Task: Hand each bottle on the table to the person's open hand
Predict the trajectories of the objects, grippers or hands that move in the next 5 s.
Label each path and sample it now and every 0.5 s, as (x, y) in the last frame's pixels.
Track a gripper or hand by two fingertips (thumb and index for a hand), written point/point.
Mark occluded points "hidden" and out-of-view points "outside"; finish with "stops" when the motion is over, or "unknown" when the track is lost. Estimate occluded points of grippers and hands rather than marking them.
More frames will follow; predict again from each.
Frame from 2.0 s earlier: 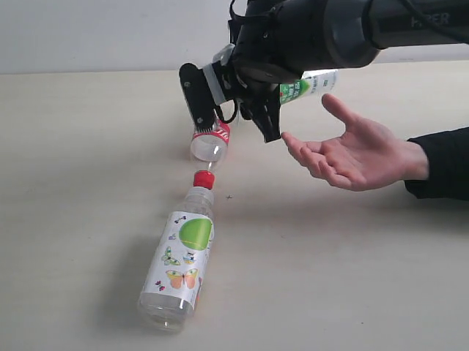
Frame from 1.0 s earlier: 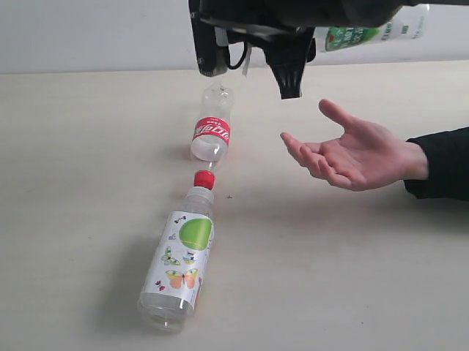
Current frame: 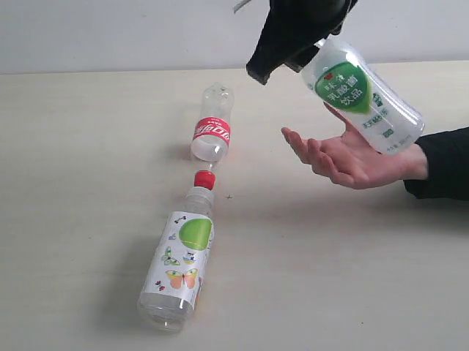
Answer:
white bottle with green label: (363, 96) (363, 116) (402, 164) (369, 135) (365, 148) (365, 148) (379, 138) (417, 106) hidden hidden hidden
person's hand: (326, 103)/(284, 130) (330, 102)/(286, 129) (339, 102)/(289, 127) (346, 94)/(292, 124) (362, 84)/(295, 127) (364, 83)/(295, 125) (377, 72)/(318, 106) (400, 45)/(374, 62) outside outside outside
robot's right gripper: (292, 64)/(318, 33) (307, 67)/(340, 48) (339, 122)/(369, 104) (307, 95)/(336, 80) (303, 114)/(330, 99) (299, 117)/(341, 93) (311, 70)/(357, 46) outside outside outside outside

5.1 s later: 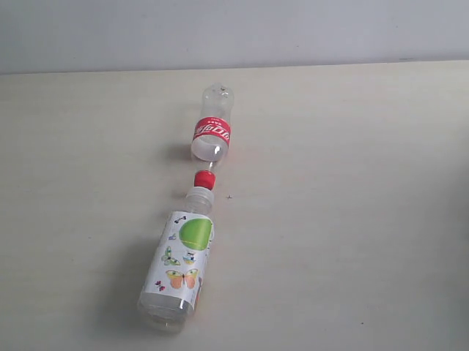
person's hand: outside outside outside outside (328, 78)/(284, 110) (321, 91)/(280, 119) (325, 88)/(282, 114) (325, 93)/(275, 131) (325, 94)/(271, 138) (326, 92)/(272, 135) (327, 91)/(275, 129)

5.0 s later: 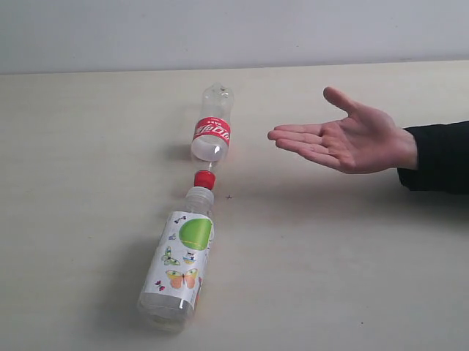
clear bottle with butterfly label: (180, 260) (180, 260) (180, 260) (180, 260) (180, 260) (179, 247) (178, 235) (217, 184) (272, 139) (314, 143) (357, 146)
person's hand: (327, 91)/(275, 129) (328, 88)/(277, 120) (327, 91)/(277, 121) (326, 91)/(278, 121) (326, 92)/(278, 120) (325, 95)/(276, 125) (323, 97)/(274, 130) (323, 99)/(275, 133) (326, 101)/(279, 136) (331, 104)/(284, 142) (337, 106)/(289, 148)
robot's left gripper: outside (57, 197)/(110, 209) (153, 227)/(209, 248) (163, 244)/(216, 265) (165, 250)/(213, 270) (168, 251)/(210, 268) (159, 243)/(203, 261) (196, 178)/(246, 183) (264, 137)/(316, 125) (352, 115)/(409, 97) (346, 158)/(397, 145)

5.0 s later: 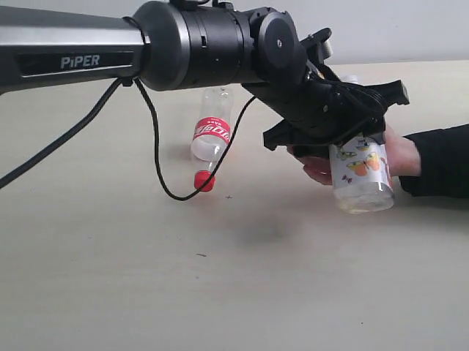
clear bottle with butterfly label: (357, 146) (346, 148) (347, 148) (364, 131) (449, 48) hidden hidden hidden hidden hidden hidden
person's hand: (337, 106)/(289, 148) (336, 110)/(279, 149) (339, 113)/(284, 150) (348, 92)/(305, 123) (383, 4)/(414, 18) outside outside outside outside (440, 94)/(430, 117) (392, 93)/(362, 117)
robot's left gripper: (346, 158)/(397, 145) (334, 161)/(384, 147) (330, 162)/(389, 146) (324, 107)/(382, 88) (306, 104)/(307, 104) (170, 232)/(170, 234) (154, 227)/(155, 229) (153, 221)/(153, 223) (153, 222)/(153, 223) (153, 222)/(153, 223) (139, 182)/(139, 182)

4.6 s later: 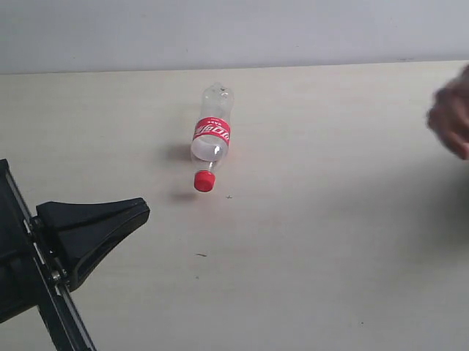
cola bottle with red cap: (212, 135) (212, 135) (212, 135) (212, 135) (212, 135) (212, 135) (212, 135) (209, 114) (264, 88) (317, 138) (328, 172)
person's hand: (440, 94)/(430, 117) (380, 93)/(345, 117) (320, 92)/(259, 118) (318, 104)/(258, 139) (319, 103)/(261, 135) (320, 102)/(264, 132) (318, 106)/(263, 135) (317, 108)/(263, 136) (319, 108)/(266, 137) (325, 116)/(272, 145) (328, 122)/(274, 152)
robot's left gripper: (153, 222)/(153, 223) (142, 148)/(143, 149) (174, 43)/(210, 55) (208, 29)/(242, 50) (127, 47)/(170, 68) (194, 90)/(240, 99) (202, 124)/(244, 133) (200, 109)/(233, 116) (246, 68)/(289, 68) (304, 135)/(352, 135) (302, 168)/(346, 169)

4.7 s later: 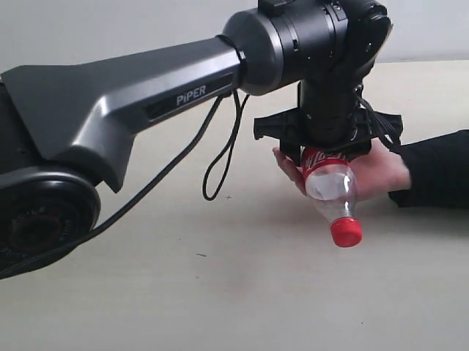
cola bottle with red cap: (327, 168) (328, 174) (330, 180) (331, 181) (336, 171) (350, 157) hidden hidden hidden hidden hidden
person's hand: (328, 121)/(275, 150) (328, 124)/(274, 153) (328, 127)/(273, 156) (328, 124)/(275, 156) (329, 110)/(282, 144) (331, 106)/(304, 125) outside outside outside outside outside
robot's left gripper: (304, 160)/(349, 160) (301, 171)/(345, 172) (298, 172)/(353, 177) (298, 162)/(363, 170) (322, 98)/(335, 100) (366, 53)/(367, 54) (290, 108)/(291, 109) (274, 128)/(275, 128) (53, 185)/(53, 185) outside outside

